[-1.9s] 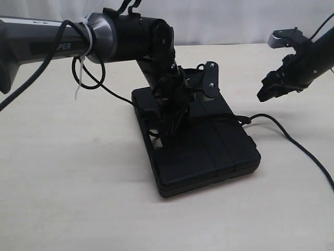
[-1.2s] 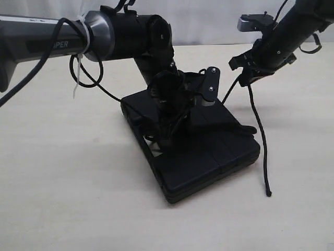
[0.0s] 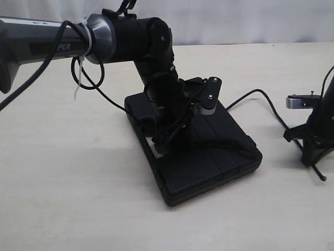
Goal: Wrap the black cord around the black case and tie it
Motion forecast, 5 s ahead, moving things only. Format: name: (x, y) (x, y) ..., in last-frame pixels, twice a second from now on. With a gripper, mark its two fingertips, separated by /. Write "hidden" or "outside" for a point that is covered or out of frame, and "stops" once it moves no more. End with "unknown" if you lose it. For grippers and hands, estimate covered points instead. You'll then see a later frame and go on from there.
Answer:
black plastic case: (192, 144) (193, 145) (196, 144) (200, 141) (204, 138) stops
black cord: (231, 128) (224, 123) (219, 116) (219, 108) (220, 100) (220, 99) (219, 103) (219, 103) (219, 103) (219, 102) (219, 100)
robot's left gripper: (188, 146)/(187, 150) (196, 143)/(196, 147) (202, 127)/(202, 130) (203, 119)/(204, 122) (205, 97)/(207, 100) (202, 102)/(203, 105) (202, 100)/(204, 103) (201, 103)/(202, 106) stops
robot's right gripper: (307, 164)/(310, 164) (248, 91)/(250, 91) (247, 91)/(249, 92) (242, 88)/(243, 89) (241, 89)/(243, 90) (235, 97)/(242, 101) (234, 106)/(241, 112) (234, 106)/(249, 118) (239, 96)/(254, 105) (267, 104)/(278, 94) (251, 106)/(255, 87)

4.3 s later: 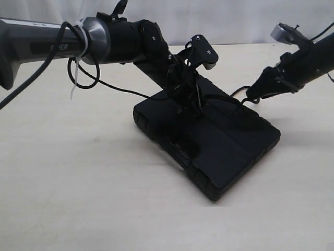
black cord: (219, 102) (219, 101) (219, 99) (219, 101) (218, 104) (217, 106) (216, 104) (215, 104) (216, 109) (218, 110) (220, 110)
robot's left gripper: (201, 103)/(202, 106) (201, 103)/(202, 106) (201, 102)/(202, 105) (201, 102)/(203, 105) (197, 95)/(206, 115) (218, 114)/(225, 134) (224, 118)/(224, 118) (216, 119)/(216, 119) (217, 115)/(223, 132) (218, 115)/(225, 131) (216, 118)/(223, 134)
robot's right gripper: (250, 98)/(263, 97) (251, 111)/(255, 92) (246, 100)/(246, 98) (247, 104)/(247, 102) (236, 106)/(236, 103) (236, 104)/(236, 101) (235, 101)/(235, 99) (231, 103)/(235, 79) (231, 109)/(236, 79) (237, 112)/(241, 82) (242, 81)/(255, 50)

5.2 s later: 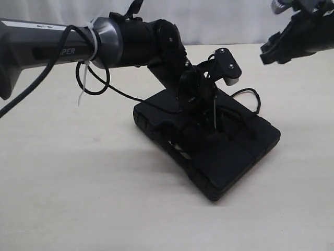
black cord: (222, 110) (222, 111) (222, 110) (223, 109) (220, 108) (209, 100) (207, 105) (208, 118) (210, 128) stops
robot's left gripper: (216, 118)/(223, 135) (236, 122)/(246, 145) (232, 131)/(232, 132) (192, 128)/(192, 129) (179, 103)/(179, 104) (174, 45)/(175, 45) outside outside (214, 58)/(229, 75) (222, 127)/(238, 148) (233, 128)/(236, 134)
robot's right gripper: (264, 50)/(287, 37) (280, 28)/(303, 27) (279, 28)/(302, 27) (277, 26)/(300, 26) (269, 36)/(290, 38) (259, 33)/(279, 36) (251, 36)/(267, 40) (250, 30)/(266, 33) (252, 43)/(268, 44) (254, 41)/(270, 43) (254, 40)/(270, 42)

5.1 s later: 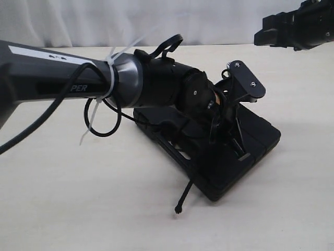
black plastic case: (206, 137) (206, 137) (205, 137) (189, 141) (154, 144) (142, 137) (145, 134) stops
black cord: (210, 128) (210, 129) (200, 127) (178, 117) (154, 98) (147, 92) (146, 90) (145, 91) (145, 92) (145, 92) (143, 90)
robot's left gripper: (233, 131)/(234, 132) (231, 119)/(242, 135) (236, 120)/(245, 131) (199, 132)/(199, 133) (177, 64)/(177, 65) (175, 50)/(175, 51) (184, 42)/(184, 43) (184, 44)/(185, 45) (183, 46)/(183, 47) (183, 46)/(183, 47) (186, 49)/(187, 50)
robot's right gripper: (254, 40)/(270, 42) (254, 39)/(270, 41) (254, 39)/(270, 41) (254, 39)/(270, 41) (223, 58)/(237, 54) (195, 82)/(207, 65) (186, 72)/(202, 59) (172, 93)/(186, 82) (181, 106)/(191, 98) (174, 93)/(194, 77) (189, 99)/(191, 98)

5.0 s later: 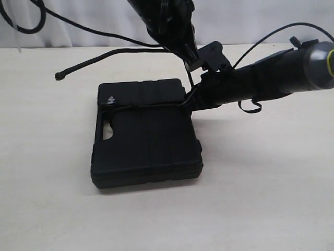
black plastic case: (146, 134) (146, 133) (146, 133) (147, 133) (147, 133) (157, 132) stops
black cord: (143, 90) (142, 88) (140, 89) (139, 90) (162, 95) (177, 99) (206, 97) (211, 98) (212, 99) stops
robot's left gripper: (186, 49)/(187, 50) (181, 45)/(181, 45) (179, 46)/(179, 47) (175, 51)/(177, 55) (165, 43)/(177, 68) (168, 60)/(178, 83) (168, 74)/(178, 96) (169, 74)/(178, 96) (171, 75)/(178, 92) (173, 49)/(173, 49) outside
robot's right gripper: (189, 99)/(191, 98) (188, 95)/(198, 89) (178, 82)/(194, 72) (178, 76)/(180, 75) (211, 69)/(213, 68) (241, 78)/(264, 71) (276, 77)/(301, 67) (318, 70)/outside (330, 57)/outside (293, 18)/(295, 18) outside

